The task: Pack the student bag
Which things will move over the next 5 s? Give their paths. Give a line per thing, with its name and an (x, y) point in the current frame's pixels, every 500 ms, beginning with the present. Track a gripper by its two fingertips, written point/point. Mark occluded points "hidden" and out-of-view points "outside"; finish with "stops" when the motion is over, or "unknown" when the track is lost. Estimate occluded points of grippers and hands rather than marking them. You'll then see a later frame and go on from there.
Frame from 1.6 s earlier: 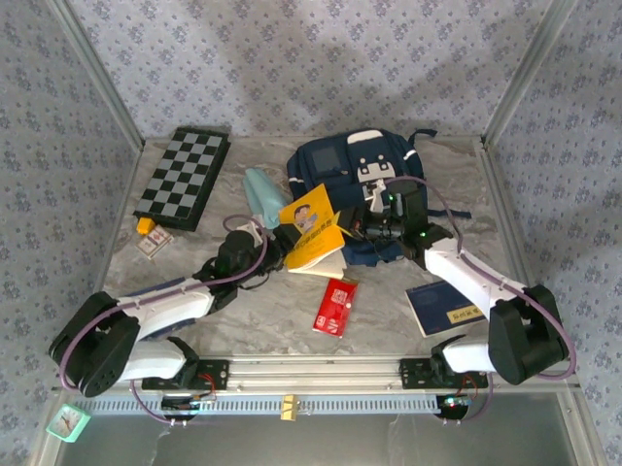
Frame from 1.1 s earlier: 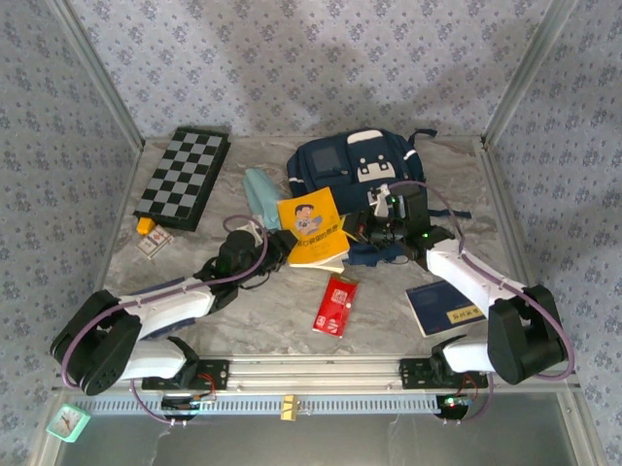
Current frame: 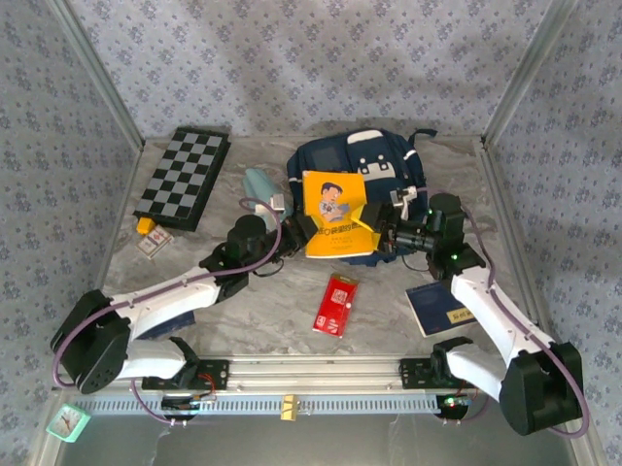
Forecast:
yellow cartoon book: (337, 215) (368, 215) (400, 216) (420, 217) (429, 216) (428, 216) (432, 221) (390, 236) (369, 228) (355, 214) (347, 204)
navy backpack: (358, 194) (358, 194) (358, 194) (358, 194) (358, 194) (357, 194) (350, 197) (343, 197) stops
robot's left gripper: (319, 224)/(320, 222) (320, 225)/(322, 224) (320, 207)/(337, 212) (340, 212)/(356, 231) (361, 215)/(373, 235) (366, 224)/(366, 224) (351, 202)/(351, 203) (349, 174)/(349, 175) (350, 175)/(350, 175) (347, 171)/(348, 171) (344, 171)/(345, 171)
robot's right gripper: (352, 216)/(357, 231) (359, 233)/(359, 233) (407, 226)/(407, 227) (439, 229)/(439, 230) (439, 226)/(440, 227) (439, 226)/(439, 228) (443, 232)/(444, 233) (405, 252)/(405, 253) (373, 225)/(374, 226) (359, 201)/(360, 202) (363, 210)/(377, 218)

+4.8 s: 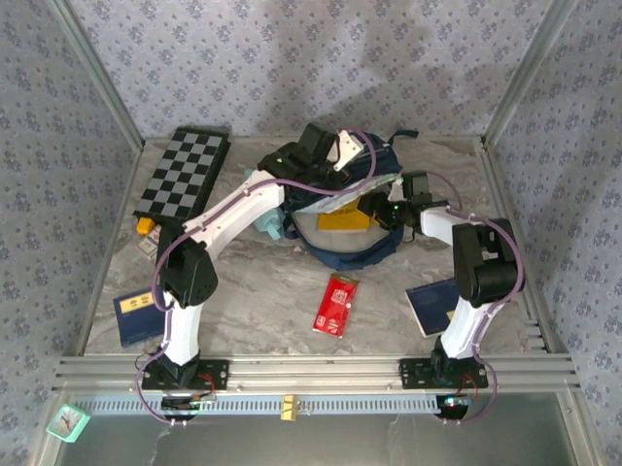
blue book with yellow label: (154, 312) (154, 312) (154, 312) (154, 312) (154, 312) (154, 312) (154, 312) (154, 311) (154, 311) (158, 308) (174, 297)
robot's left gripper: (343, 171)/(343, 172) (346, 173)/(346, 173) (346, 173)/(346, 174) (342, 170)/(342, 170) (338, 170)/(350, 179) (274, 219)/(299, 223) (185, 269)/(213, 255) (157, 304)/(183, 276) (137, 322)/(157, 289) (129, 320)/(145, 285) (150, 312)/(163, 279)
robot's right gripper: (357, 207)/(367, 215) (352, 235)/(359, 238) (362, 232)/(364, 233) (363, 215)/(366, 216) (371, 222)/(386, 225) (348, 266)/(366, 266) (302, 287)/(322, 281) (287, 287)/(308, 282) (285, 281)/(306, 277) (288, 276)/(308, 274) (282, 271)/(301, 268)

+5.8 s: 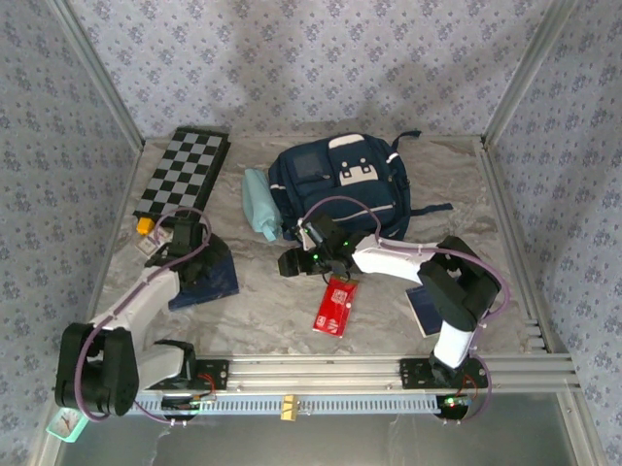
blue book with yellow label: (200, 280) (201, 280) (203, 279) (241, 279) (260, 284) (260, 283) (259, 284) (255, 286) (255, 286) (255, 286) (268, 257)
robot's left gripper: (194, 273)/(217, 248) (161, 284)/(182, 256) (168, 281)/(192, 256) (220, 260)/(246, 250) (227, 256)/(257, 245) (219, 299)/(243, 284) (230, 301)/(249, 289) (230, 301)/(245, 292) (230, 301)/(243, 293) (229, 301)/(243, 293) (224, 282)/(241, 270)
robot's right gripper: (282, 268)/(301, 267) (282, 268)/(301, 267) (288, 269)/(307, 267) (301, 274)/(321, 272) (297, 274)/(316, 273) (279, 273)/(296, 271) (269, 281)/(286, 277) (256, 280)/(272, 278) (260, 282)/(269, 282) (264, 284)/(265, 284) (259, 271)/(259, 271)

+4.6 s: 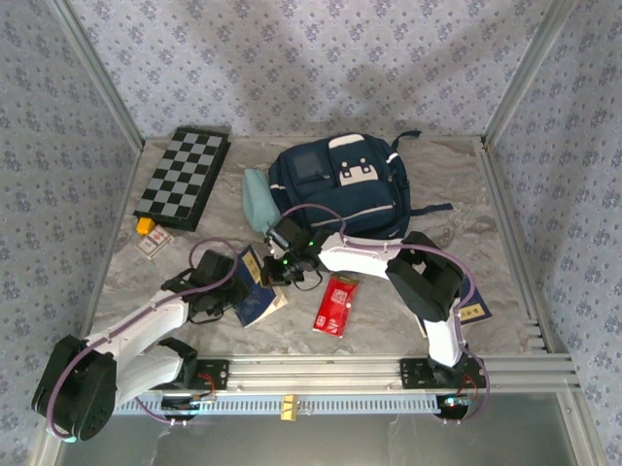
blue book with yellow label: (255, 286) (271, 249) (288, 212) (289, 207) (290, 209) (298, 210) (303, 209) (315, 211) (355, 220) (415, 231) (424, 235)
robot's left gripper: (229, 301)/(243, 292) (224, 279)/(243, 264) (247, 255)/(265, 236) (273, 229)/(282, 216) (279, 219)/(280, 218) (293, 221)/(294, 220) (293, 220)/(294, 219) (298, 222)/(299, 221) (302, 222)/(320, 223) (331, 219)/(349, 234) (360, 233)/(372, 245)
robot's right gripper: (264, 284)/(265, 284) (262, 262)/(262, 262) (297, 215)/(298, 215) (301, 216)/(301, 216) (308, 217)/(308, 217) (309, 220)/(322, 233) (320, 217)/(326, 225) (325, 228)/(326, 229) (374, 232)/(376, 233) (421, 246)/(422, 248) (429, 249)/(430, 251)

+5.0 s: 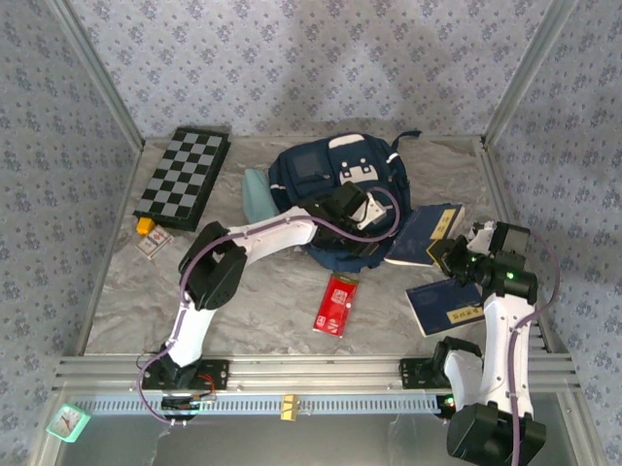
blue book with yellow label: (424, 235) (424, 235) (402, 231) (375, 225) (356, 217) (343, 207) hidden hidden hidden hidden hidden
robot's left gripper: (359, 233)/(372, 246) (366, 238)/(370, 242) (365, 216)/(365, 216) (354, 192)/(354, 192) (347, 185)/(348, 185) (345, 182)/(345, 182) (345, 182)/(345, 182) (345, 181)/(346, 182) (342, 198)/(345, 199) (361, 243)/(378, 249) (383, 276)/(400, 283)
robot's right gripper: (429, 249)/(430, 251) (429, 249)/(430, 251) (429, 250)/(430, 252) (390, 247)/(392, 248) (358, 224)/(360, 226) (352, 217)/(365, 226) (354, 244)/(361, 246) (347, 218)/(350, 219) (364, 230)/(378, 235) (415, 267)/(437, 282) (452, 285)/(474, 317)

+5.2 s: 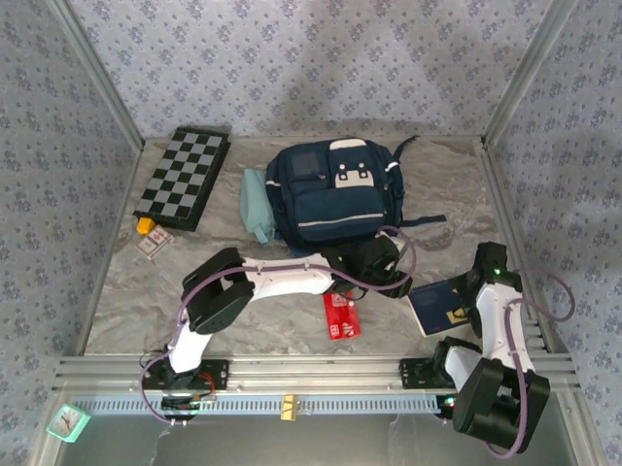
blue book with yellow label: (448, 305) (448, 304) (416, 284) (415, 284) (413, 283) (410, 281) (412, 280) (417, 279) (397, 240) (373, 210) (352, 199)
robot's left gripper: (388, 276)/(406, 284) (401, 270)/(422, 278) (382, 273)/(404, 278) (379, 272)/(394, 274) (381, 277)/(392, 278) (381, 277)/(390, 279) (381, 277)/(391, 279) (382, 273)/(398, 276) (344, 242)/(368, 244) (316, 229)/(335, 223) (330, 216)/(337, 212)
robot's right gripper: (461, 292)/(479, 326) (457, 292)/(473, 325) (427, 260)/(447, 284) (421, 277)/(439, 297) (413, 283)/(428, 301) (410, 277)/(424, 293) (413, 279)/(419, 287) (424, 274)/(424, 274) (415, 234)/(415, 234) (379, 214)/(379, 214) (364, 212)/(364, 212)

